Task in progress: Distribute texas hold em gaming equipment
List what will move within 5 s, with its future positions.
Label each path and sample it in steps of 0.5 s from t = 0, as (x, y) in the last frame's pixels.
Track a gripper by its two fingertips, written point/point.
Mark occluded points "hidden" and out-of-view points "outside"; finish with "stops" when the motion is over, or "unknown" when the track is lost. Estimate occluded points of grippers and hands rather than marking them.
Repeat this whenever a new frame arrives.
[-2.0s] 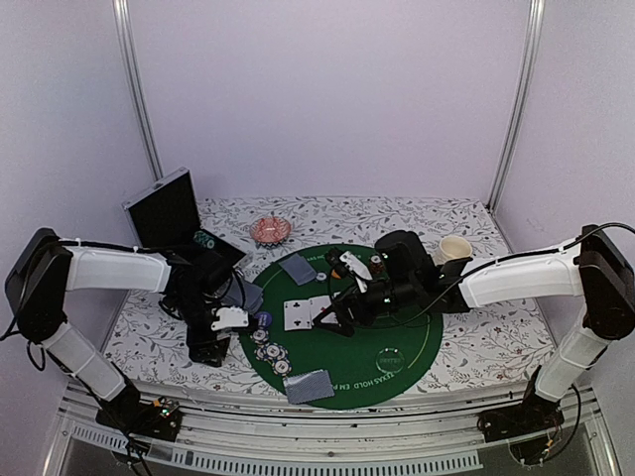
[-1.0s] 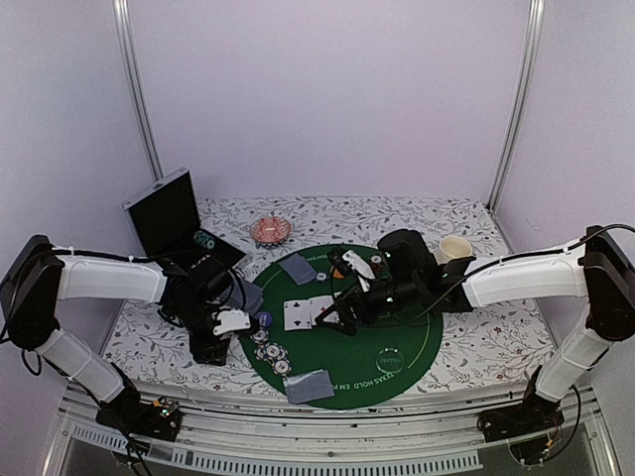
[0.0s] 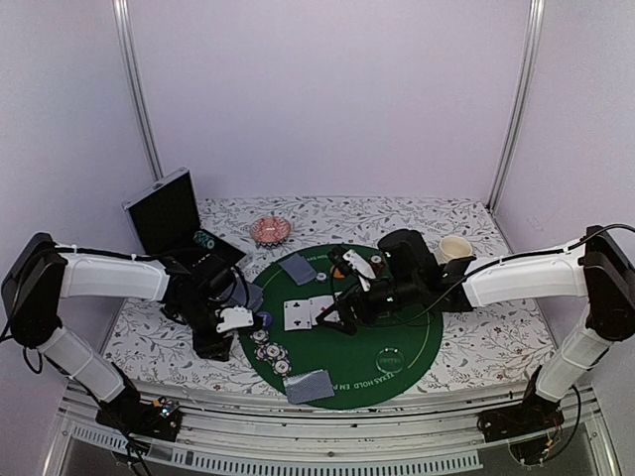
red and black triangular marker: hidden hidden hidden hidden hidden hidden hidden (294, 300) (349, 276) (405, 303) (410, 312)
robot's left gripper: (223, 337)/(226, 359) (222, 331)/(226, 353) (243, 307)/(246, 331) (281, 294)/(279, 322) (284, 288)/(282, 316) (285, 288)/(283, 316) (285, 285)/(284, 313) (279, 274)/(280, 319) (232, 224)/(261, 261) (202, 219)/(238, 240) (182, 223)/(220, 235)
robot's right gripper: (318, 321)/(338, 300) (327, 310)/(348, 293) (347, 281)/(367, 279) (320, 276)/(334, 285) (299, 282)/(309, 291) (289, 285)/(295, 292) (288, 287)/(290, 290) (296, 289)/(297, 290) (357, 263)/(359, 264) (414, 295)/(416, 296) (422, 304)/(424, 305)

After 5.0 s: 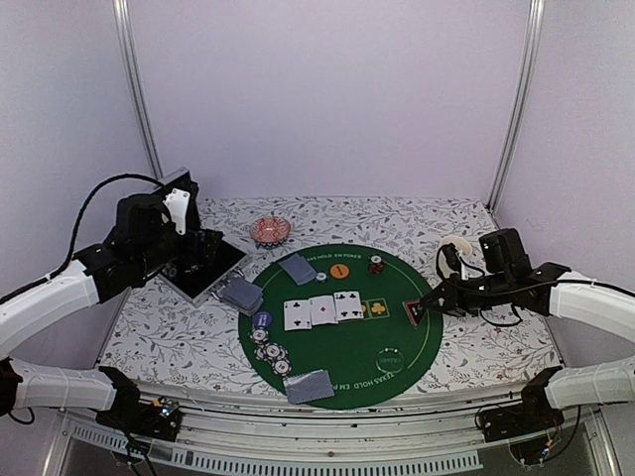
red and black triangular marker: (413, 310) (365, 333) (285, 345) (258, 360) (313, 280) (329, 245) (327, 248) stops
robot's left gripper: (183, 223)/(220, 235) (180, 225)/(218, 236) (182, 227)/(219, 239) (181, 228)/(219, 240) (181, 228)/(219, 240) (182, 229)/(219, 242) (182, 231)/(220, 244) (184, 232)/(221, 245) (233, 238)/(252, 272) (254, 251)/(254, 288) (247, 270)/(243, 302)
robot's right gripper: (422, 303)/(424, 304) (373, 324)/(375, 324) (298, 338)/(300, 338) (248, 354)/(250, 354) (320, 268)/(322, 268) (337, 225)/(339, 225) (328, 242)/(331, 243) (323, 235)/(345, 243) (326, 201)/(350, 202) (346, 244)/(364, 239) (348, 250)/(365, 245)

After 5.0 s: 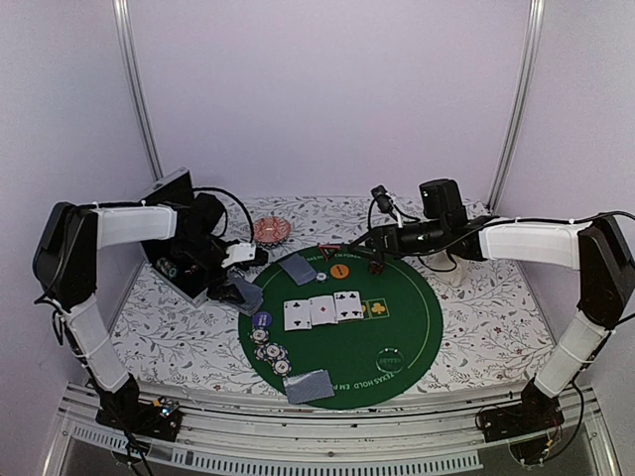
robot's left gripper: (247, 270)/(242, 302) (246, 277)/(242, 309) (248, 280)/(243, 311) (248, 270)/(243, 304) (247, 273)/(241, 306) (246, 279)/(241, 311) (247, 283)/(241, 314) (248, 277)/(242, 309) (246, 279)/(240, 311) (246, 284)/(240, 315) (244, 289)/(240, 315)
robot's right gripper: (348, 250)/(365, 245) (348, 252)/(364, 248) (348, 254)/(364, 250) (348, 255)/(364, 251) (349, 261)/(365, 258) stops

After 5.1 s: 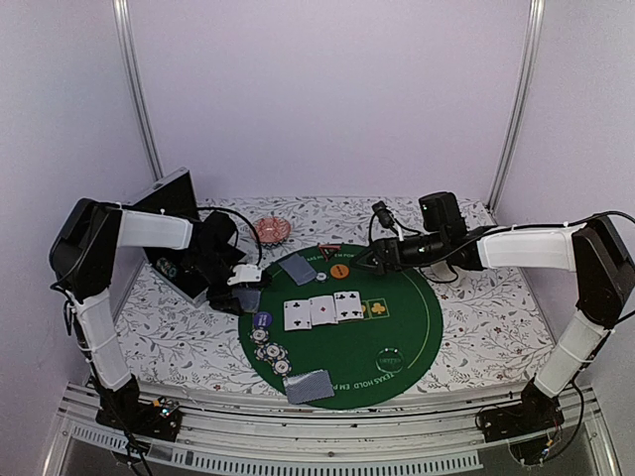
deck of blue-backed cards: (241, 297) (241, 297) (254, 291) (267, 286) (276, 285) (278, 284) (278, 282) (280, 282) stops
blue-backed playing card: (241, 296) (241, 295) (254, 289) (267, 284) (276, 283) (278, 282) (282, 280) (290, 277) (298, 276) (306, 273) (314, 273)
robot's left gripper: (244, 291)/(240, 314) (243, 292)/(241, 310) (244, 272)/(242, 292) (268, 277)/(266, 298) (274, 276)/(274, 298) stops
robot's right gripper: (350, 264)/(366, 262) (353, 256)/(369, 253) (367, 232)/(387, 229) (343, 250)/(361, 253) (291, 277)/(305, 280) (277, 274)/(290, 278) (283, 280)/(296, 284) (291, 278)/(304, 279) (295, 280)/(299, 280) (301, 278)/(303, 278) (304, 276)/(304, 276)

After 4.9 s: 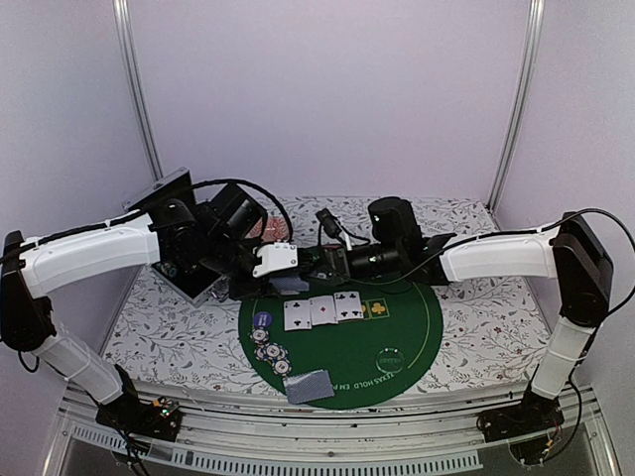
blue-backed playing card: (310, 273) (351, 277) (388, 282) (400, 295) (388, 298) (384, 301) (379, 304) (375, 305) stops
robot's right gripper: (303, 276)/(303, 276) (335, 262)/(335, 262) (404, 292)/(405, 292) (411, 299)/(411, 300) (391, 302)/(391, 304) (376, 305)/(378, 312) (373, 312)/(373, 313) (376, 314)/(376, 314) (375, 307)/(376, 307) (371, 303)/(378, 313) (371, 293)/(388, 322)

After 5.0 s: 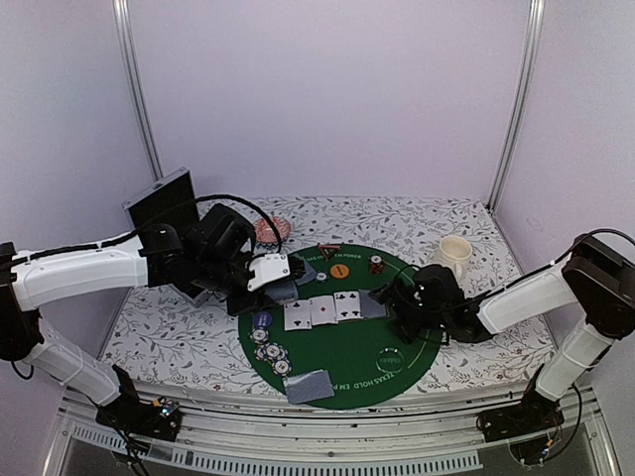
deck of blue-backed cards: (278, 291) (278, 291) (278, 292) (278, 292) (277, 295) (276, 304) stops
robot's left gripper: (273, 287)/(277, 307) (274, 288)/(277, 309) (274, 287)/(277, 308) (274, 287)/(277, 308) (273, 288)/(276, 308) (272, 288)/(275, 327) (276, 291)/(277, 327) (278, 297)/(278, 322) (279, 296)/(279, 319) stops
robot's right gripper: (371, 293)/(388, 322) (331, 260)/(360, 261) (292, 285)/(306, 280) (276, 291)/(287, 290) (270, 292)/(273, 292) (275, 296)/(275, 296) (277, 297)/(278, 297) (278, 298)/(279, 298) (287, 290)/(291, 289) (292, 293)/(301, 289) (279, 294)/(291, 288)

